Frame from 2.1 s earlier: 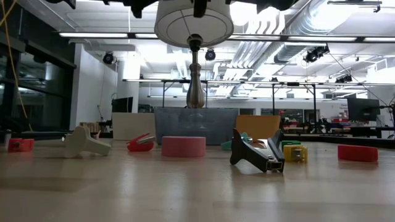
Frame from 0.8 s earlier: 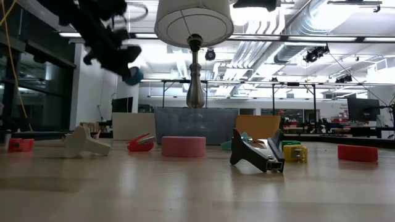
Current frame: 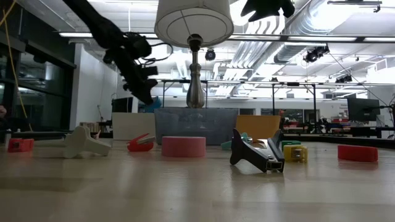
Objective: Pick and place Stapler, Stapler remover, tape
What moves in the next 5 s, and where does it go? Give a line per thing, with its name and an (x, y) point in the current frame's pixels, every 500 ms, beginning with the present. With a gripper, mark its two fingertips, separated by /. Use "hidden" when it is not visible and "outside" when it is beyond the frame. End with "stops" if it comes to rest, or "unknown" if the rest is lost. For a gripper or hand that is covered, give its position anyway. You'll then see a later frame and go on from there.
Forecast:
robot's left gripper: (150, 105)/(151, 106) (150, 118)/(151, 118) (151, 119)/(152, 119) (145, 122)/(149, 122) (141, 116)/(146, 116) (128, 103)/(132, 104) (113, 92)/(117, 93) (106, 90)/(108, 90) (117, 78)/(116, 76) (113, 76)/(110, 74) (118, 86)/(113, 82)
robot's right gripper: (241, 16)/(248, 20) (242, 18)/(249, 22) (242, 18)/(249, 22) (240, 18)/(248, 22) (241, 19)/(248, 23) (241, 19)/(248, 23) (242, 20)/(249, 25) (248, 27)/(254, 32) (271, 21)/(271, 30) (304, 27)/(300, 37) (335, 25)/(334, 37)

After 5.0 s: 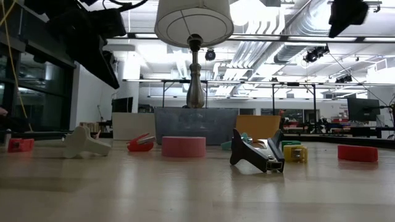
dark blue tape roll: hidden hidden hidden hidden hidden hidden (202, 9) (189, 4) (179, 1) stops
robot's left gripper: (118, 86)/(113, 82) (120, 81)/(112, 76) (119, 80)/(108, 74) (119, 80)/(108, 74) (118, 80)/(108, 74) (141, 52)/(131, 44) (166, 3)/outside outside outside outside outside
robot's right gripper: (335, 25)/(334, 37) outside outside outside outside (352, 92)/(355, 93) (218, 27)/(219, 29) outside/(184, 0) outside outside outside

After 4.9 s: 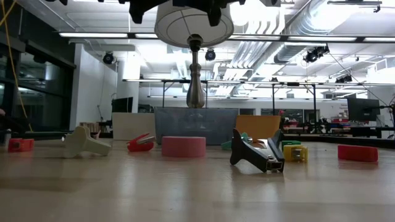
dark blue tape roll: (179, 1) (179, 1) (172, 2) (169, 4) (165, 18) (146, 68) (148, 87) (150, 105) hidden hidden hidden
robot's left gripper: outside (173, 0)/outside outside outside (170, 13)/(170, 11) (152, 66)/(153, 66) (147, 92)/(148, 91) (153, 104)/(154, 103) (153, 115)/(154, 115) (153, 122)/(154, 122) (155, 123)/(157, 122)
robot's right gripper: outside (176, 0)/(176, 2) (170, 3)/(171, 5) (168, 6)/(169, 7) outside/(190, 10) (223, 18)/(227, 24) (234, 32)/(239, 36) (259, 37)/(266, 40) (275, 35)/(283, 37) (277, 37)/(285, 38) (278, 38)/(286, 40)

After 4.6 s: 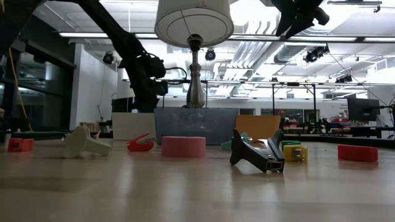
robot's left gripper: (153, 123)/(154, 123) (154, 123)/(157, 122) (147, 109)/(151, 107) (140, 100)/(143, 98) (129, 99)/(132, 99) (114, 96)/(115, 96) (149, 89)/(140, 85) (168, 90)/(146, 89) (186, 115)/(159, 119) (183, 135)/(153, 140) (172, 149)/(159, 151)
robot's right gripper: (277, 37)/(285, 38) (278, 39)/(286, 40) (278, 39)/(286, 40) (283, 40)/(290, 40) (289, 34)/(296, 35) (287, 33)/(293, 35) (286, 33)/(291, 35) (285, 31)/(289, 34) (288, 33)/(292, 37) stops

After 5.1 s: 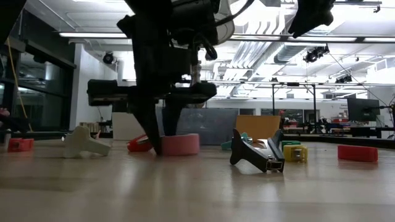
pink tape roll: (178, 145) (160, 112) (137, 100) (131, 99) (138, 106) hidden hidden hidden hidden hidden hidden
robot's left gripper: (167, 149)/(159, 150) (161, 111)/(158, 111) (127, 98)/(125, 98) (132, 100)/(132, 101) (141, 108)/(141, 108) (147, 116)/(148, 115) (144, 119)/(146, 119) (143, 114)/(145, 113) (129, 97)/(132, 97) (96, 96)/(98, 93) (82, 87)/(70, 78)

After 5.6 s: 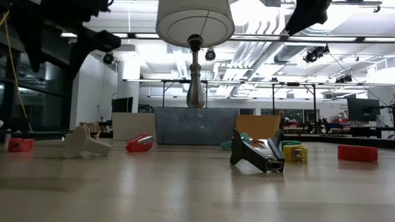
boxy red mini stapler: (21, 145) (21, 145) (21, 145) (27, 145) (37, 144) (52, 142) (153, 105) (180, 101) (180, 108) hidden hidden
robot's left gripper: (72, 79)/(40, 72) (67, 118)/(18, 110) (43, 146)/outside (41, 151)/(2, 148) (38, 152)/(24, 151) (57, 145)/(47, 145) (155, 106)/(152, 107) (180, 98)/(180, 99) (178, 115)/(179, 116) (177, 119)/(179, 121) (174, 113)/(176, 115)

